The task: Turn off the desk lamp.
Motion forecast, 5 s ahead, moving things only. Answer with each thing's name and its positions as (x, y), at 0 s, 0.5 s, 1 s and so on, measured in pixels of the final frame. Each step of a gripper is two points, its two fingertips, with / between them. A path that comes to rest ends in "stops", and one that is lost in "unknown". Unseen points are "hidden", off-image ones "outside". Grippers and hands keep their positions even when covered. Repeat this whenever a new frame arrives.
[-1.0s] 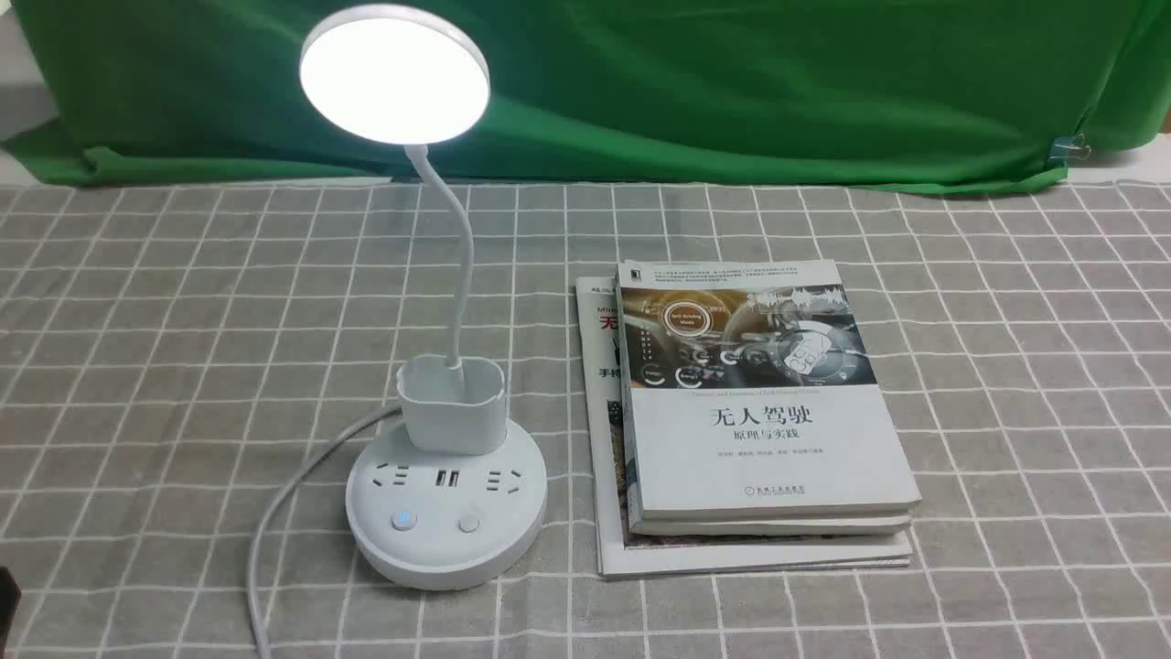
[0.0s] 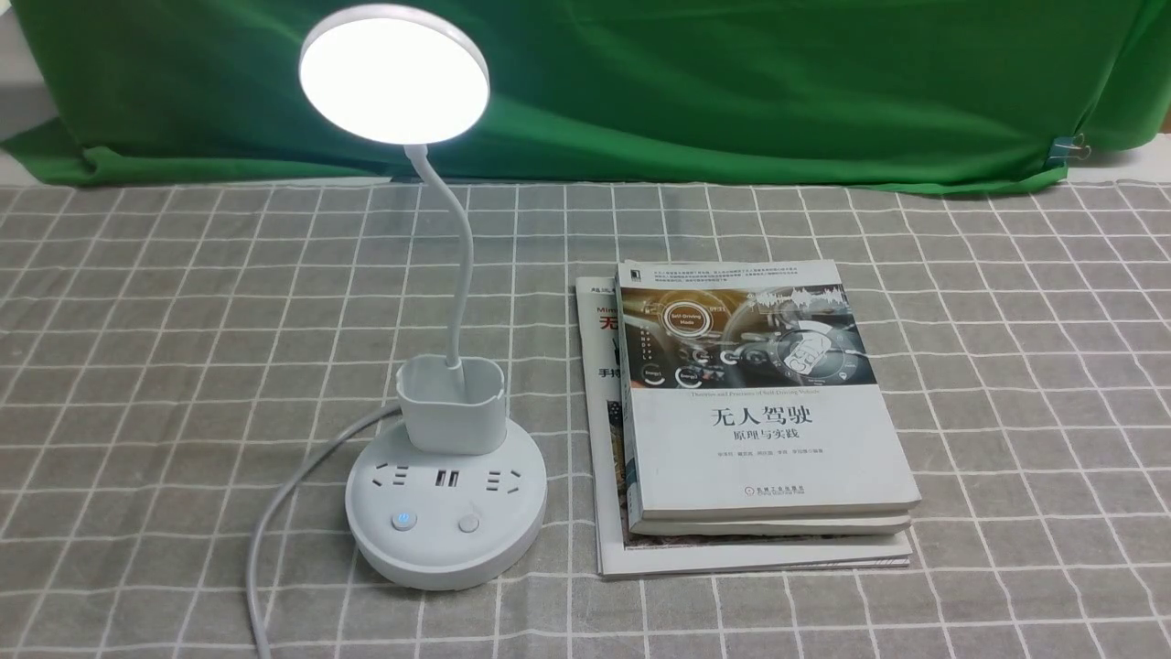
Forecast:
robot's left gripper: outside outside (23, 439)/(28, 439) (355, 515)/(358, 515) (484, 517)/(487, 518) (512, 537)/(515, 538) (510, 537)/(512, 537) (509, 539)/(511, 540) (504, 530)/(507, 531) (405, 490)/(408, 492) (333, 500)/(336, 501)

